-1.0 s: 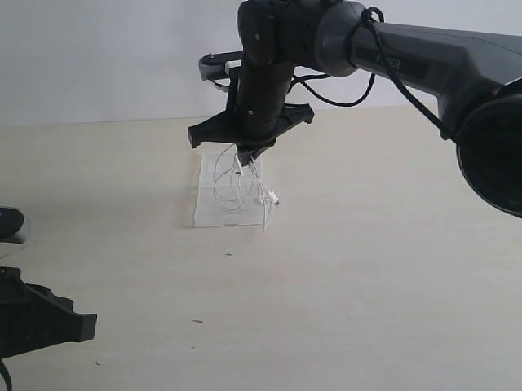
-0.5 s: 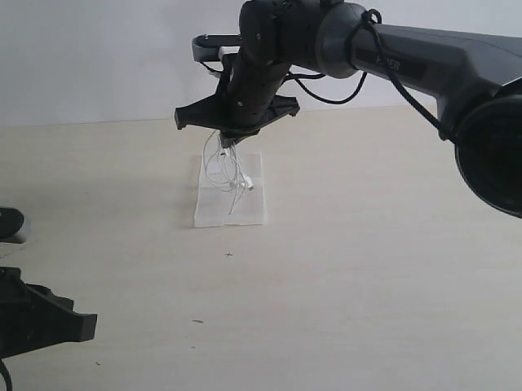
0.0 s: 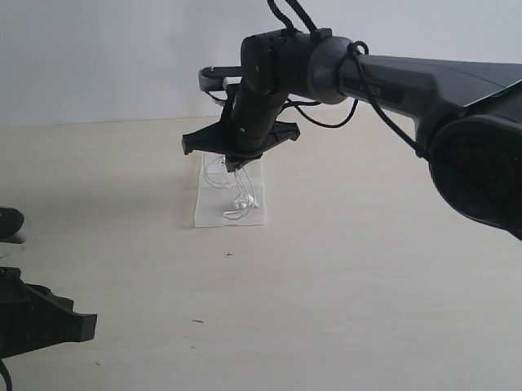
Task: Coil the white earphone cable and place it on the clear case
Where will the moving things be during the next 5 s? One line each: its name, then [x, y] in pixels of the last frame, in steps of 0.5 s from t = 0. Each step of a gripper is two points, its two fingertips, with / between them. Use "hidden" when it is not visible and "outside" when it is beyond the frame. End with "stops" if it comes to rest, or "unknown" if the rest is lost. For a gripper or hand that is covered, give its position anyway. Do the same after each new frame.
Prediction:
robot's left gripper: [79, 312]/[80, 312] [79, 312]/[80, 312] [79, 312]/[80, 312] [70, 314]/[71, 314] [18, 305]/[19, 305] [9, 303]/[10, 302] stops
robot's right gripper: [229, 168]/[230, 168] [220, 184]/[242, 180] [211, 169]/[245, 165] [223, 155]/[265, 148] [296, 124]/[296, 124] [372, 184]/[372, 184] [445, 115]/[445, 115] outside outside outside outside

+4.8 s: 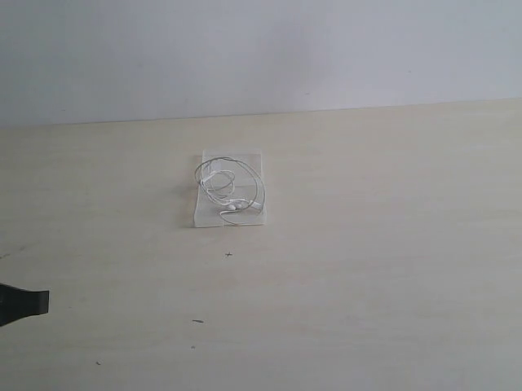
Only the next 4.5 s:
robot's left gripper: [10, 302]/[11, 302] [10, 302]/[11, 302] [9, 282]/[10, 282] outside outside outside outside outside outside outside

